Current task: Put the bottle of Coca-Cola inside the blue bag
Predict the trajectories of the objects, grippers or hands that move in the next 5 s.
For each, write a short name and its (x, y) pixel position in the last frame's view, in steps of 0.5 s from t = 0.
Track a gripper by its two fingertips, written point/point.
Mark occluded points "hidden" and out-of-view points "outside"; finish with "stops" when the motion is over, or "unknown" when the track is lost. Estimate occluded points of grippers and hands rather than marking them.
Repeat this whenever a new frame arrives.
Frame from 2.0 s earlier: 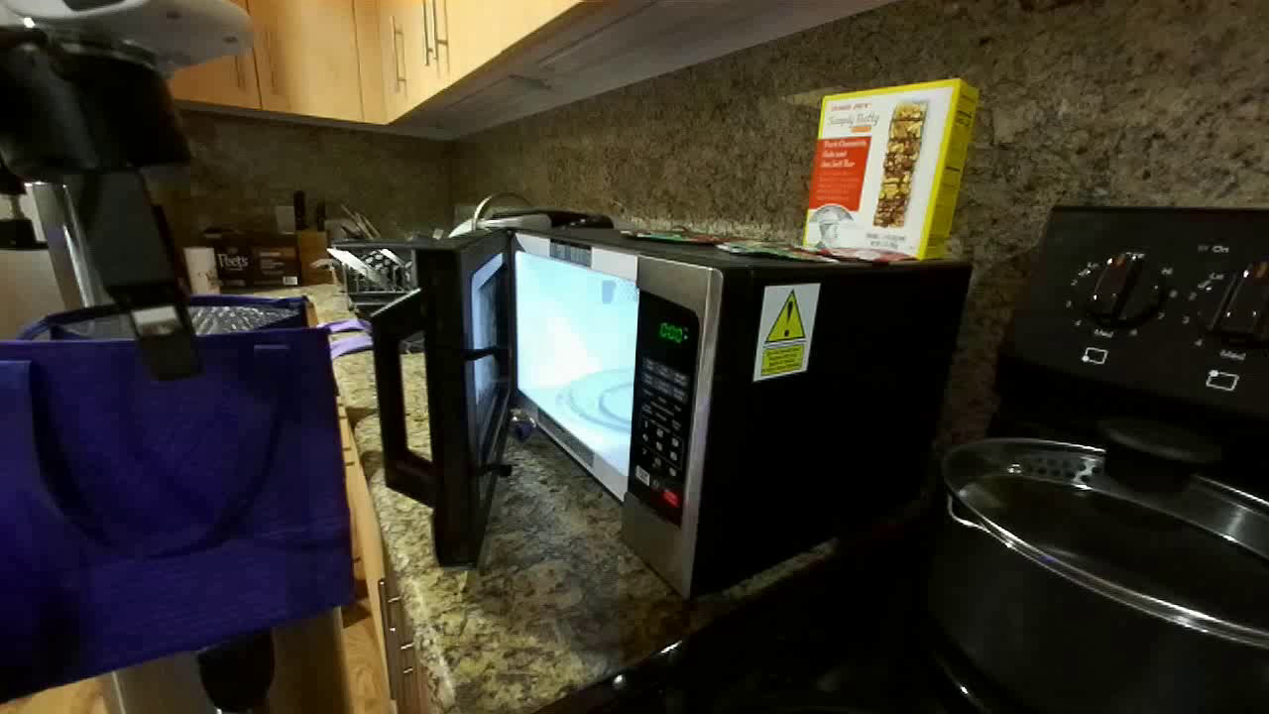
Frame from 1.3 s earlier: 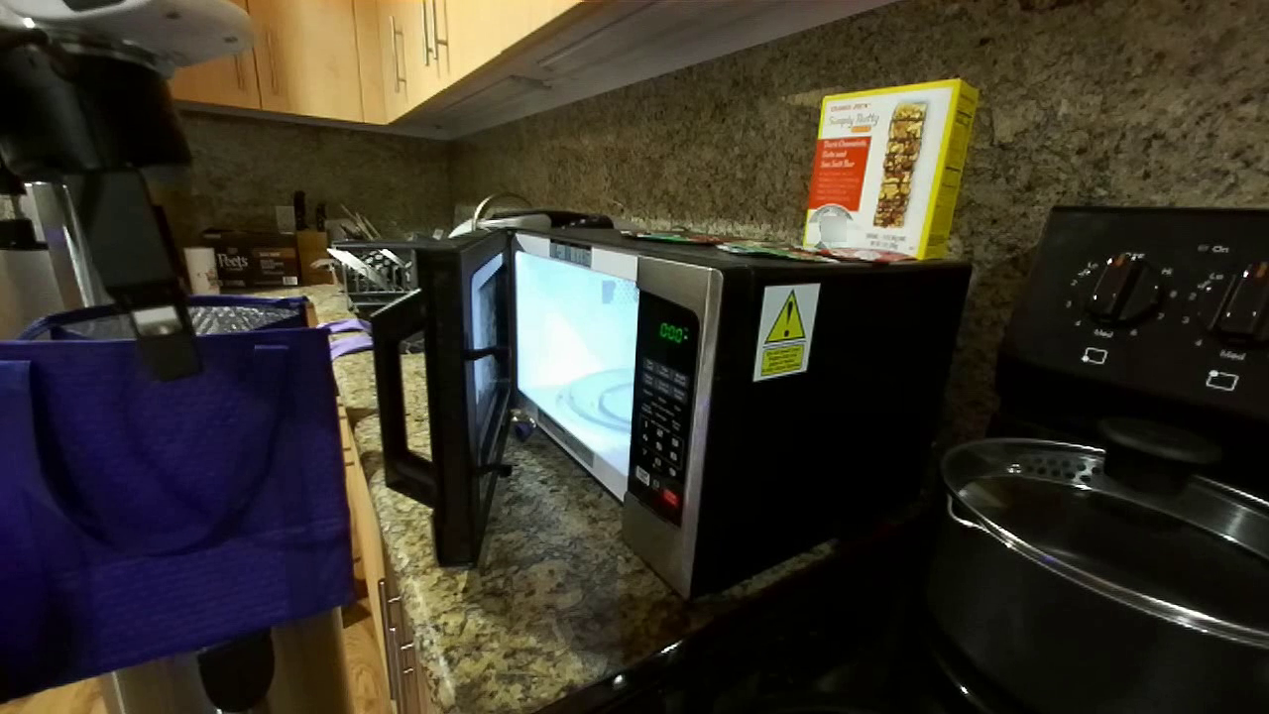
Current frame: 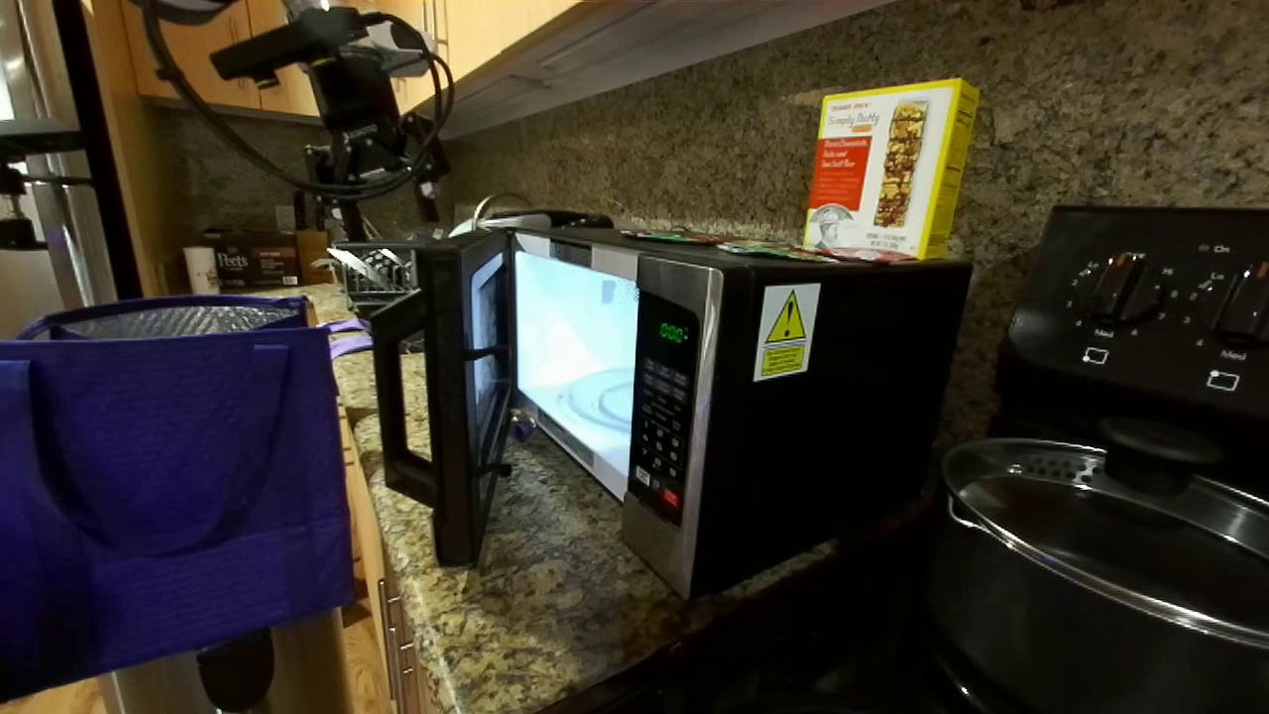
black robot gripper: (430, 224)/(359, 242) (443, 244)/(374, 260) (456, 265)/(390, 278) (469, 284)/(405, 296) (482, 284)/(420, 296) (486, 292)/(437, 301) (467, 301)/(449, 303) (462, 283)/(445, 285) (449, 262)/(431, 264) (382, 216)/(360, 220) (314, 182)/(288, 189)

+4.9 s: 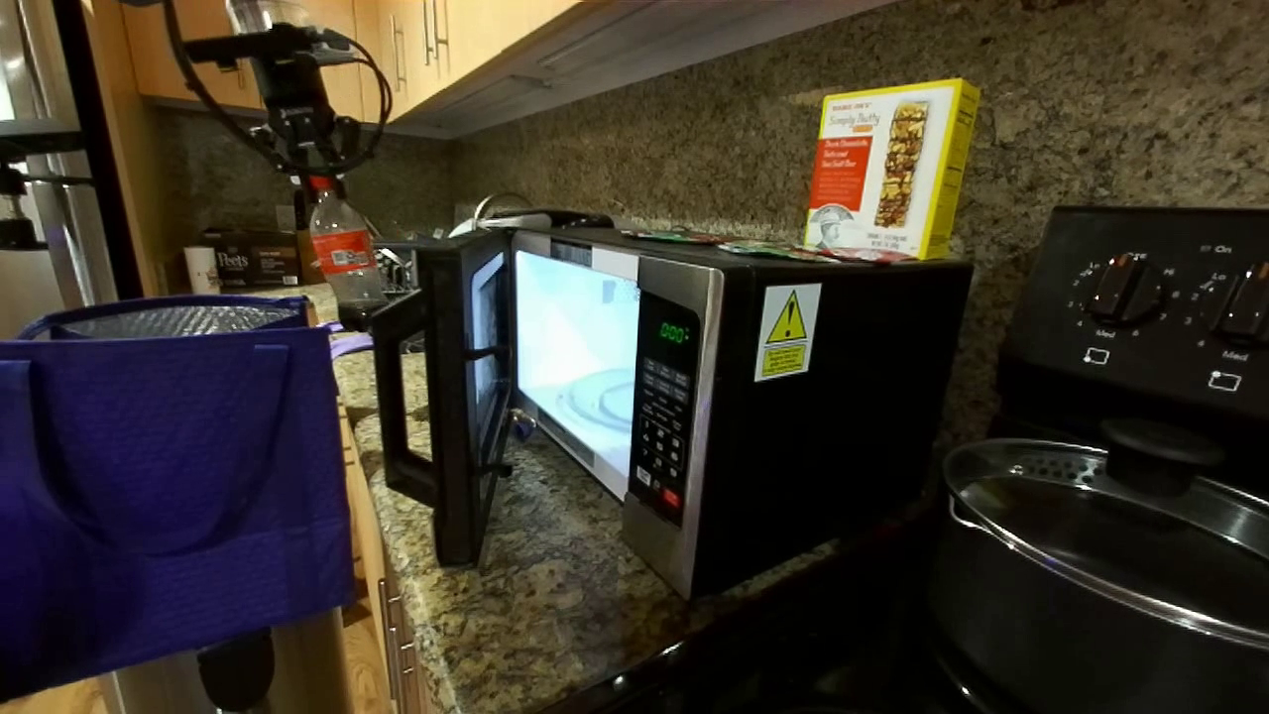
Coca-Cola bottle: (347, 260) (289, 252) (219, 200) (190, 176) (268, 230) (250, 232) (230, 233) (230, 261) (240, 323) hidden hidden
black robot gripper: (333, 182)/(307, 188) (258, 167)/(231, 176) (169, 91)/(136, 101) (132, 54)/(96, 65) (237, 135)/(203, 144) (225, 140)/(190, 148) (207, 142)/(171, 149) (213, 170)/(179, 176) (231, 237)/(197, 242) (243, 346)/(209, 350) (266, 398)/(232, 403)

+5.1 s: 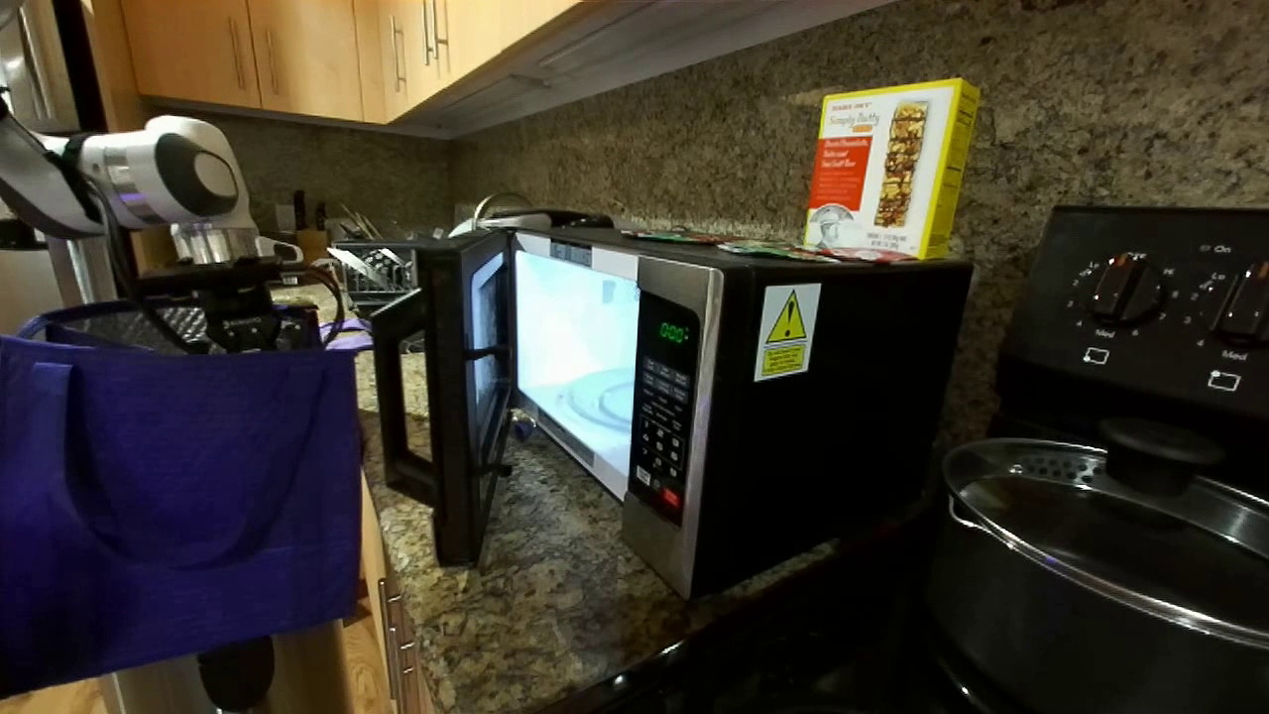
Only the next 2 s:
black robot gripper: (270, 403)/(236, 409) (311, 371)/(230, 394) outside outside outside

